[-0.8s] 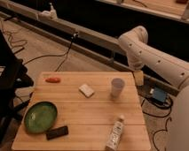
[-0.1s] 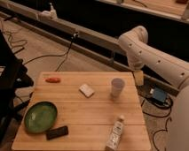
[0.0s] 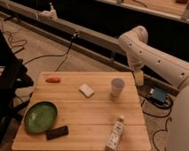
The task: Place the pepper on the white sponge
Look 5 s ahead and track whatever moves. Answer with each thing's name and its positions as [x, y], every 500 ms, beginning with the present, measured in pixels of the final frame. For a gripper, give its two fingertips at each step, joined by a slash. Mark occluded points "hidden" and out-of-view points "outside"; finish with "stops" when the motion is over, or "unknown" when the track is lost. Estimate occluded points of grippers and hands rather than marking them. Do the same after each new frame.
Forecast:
robot's right gripper: [141, 85]/[136, 69] [141, 85]/[136, 69] [141, 85]/[136, 69] [139, 84]/[135, 68] [111, 74]/[108, 58] [99, 70]/[97, 54] [101, 70]/[101, 55] [90, 74]/[92, 60] [75, 83]/[75, 67] [75, 83]/[74, 67] [68, 88]/[69, 72]

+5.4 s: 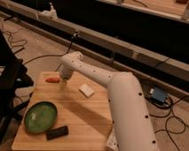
red pepper: [53, 80] [53, 80] [53, 80] [53, 80] [53, 80] [53, 80] [55, 79] [60, 78] [65, 76] [72, 81] [80, 86]
robot's right gripper: [61, 90]/[61, 75] [54, 90]/[55, 75] [57, 88]/[59, 73] [60, 83]/[64, 70] [57, 85]/[63, 72] [54, 86]/[56, 79] [53, 83]/[53, 82] [57, 79]/[57, 78] [68, 77]/[68, 76] [81, 78]/[81, 77] [85, 88]/[88, 82]

